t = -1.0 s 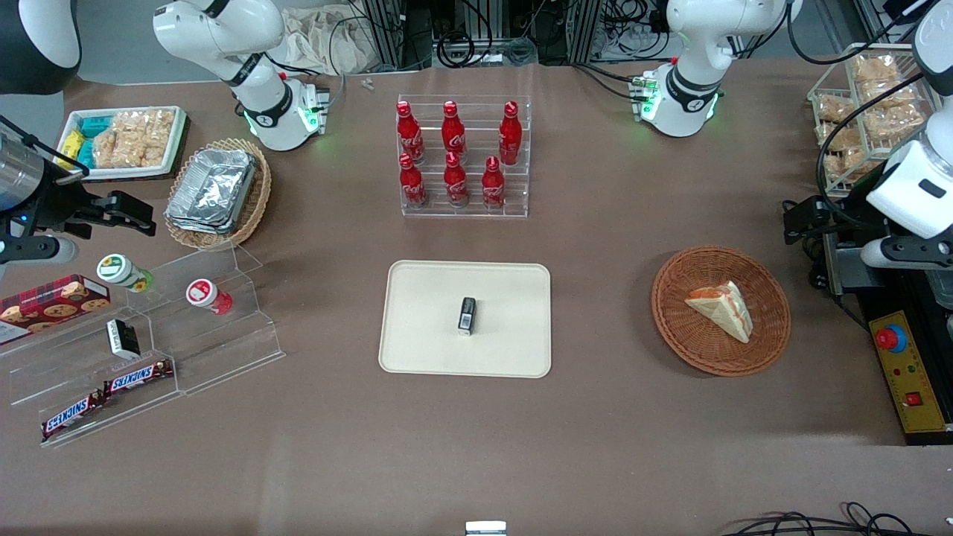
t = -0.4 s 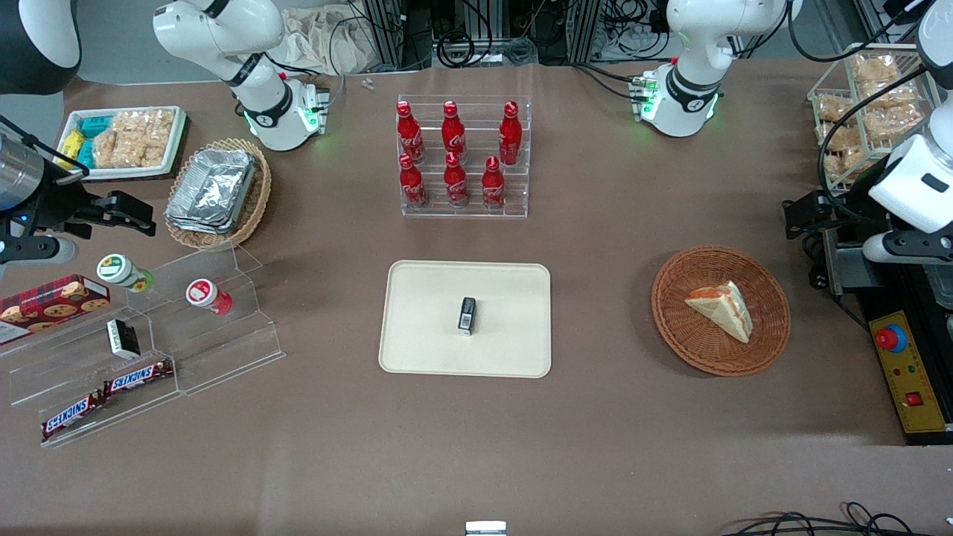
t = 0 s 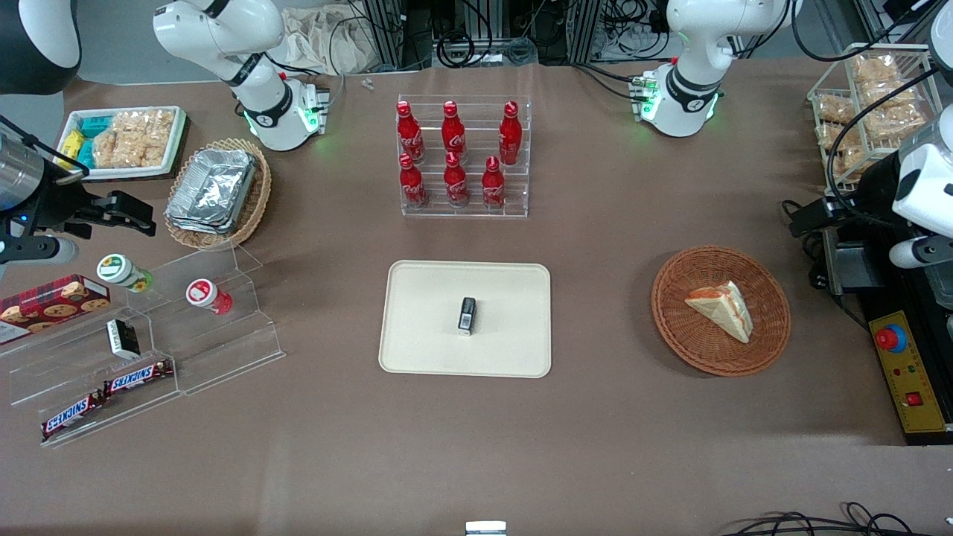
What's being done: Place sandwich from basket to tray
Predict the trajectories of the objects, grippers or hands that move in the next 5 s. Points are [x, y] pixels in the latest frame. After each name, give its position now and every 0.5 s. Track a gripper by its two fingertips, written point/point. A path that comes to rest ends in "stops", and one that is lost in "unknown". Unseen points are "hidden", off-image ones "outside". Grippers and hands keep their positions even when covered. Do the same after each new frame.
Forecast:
triangular sandwich: [724, 308] [724, 308] [724, 308] [724, 308] [724, 308] [736, 297] [698, 286] [586, 295] [537, 314] stops
gripper: [798, 242]/[855, 229] [780, 233]/[830, 209] [766, 283]/[803, 255] [733, 306]/[759, 276] [716, 316]/[740, 288] [735, 305]/[746, 293] [694, 275]/[703, 270] [566, 275]/[576, 274] [534, 303]/[541, 303] [523, 309]/[549, 310] [572, 315]/[620, 309]

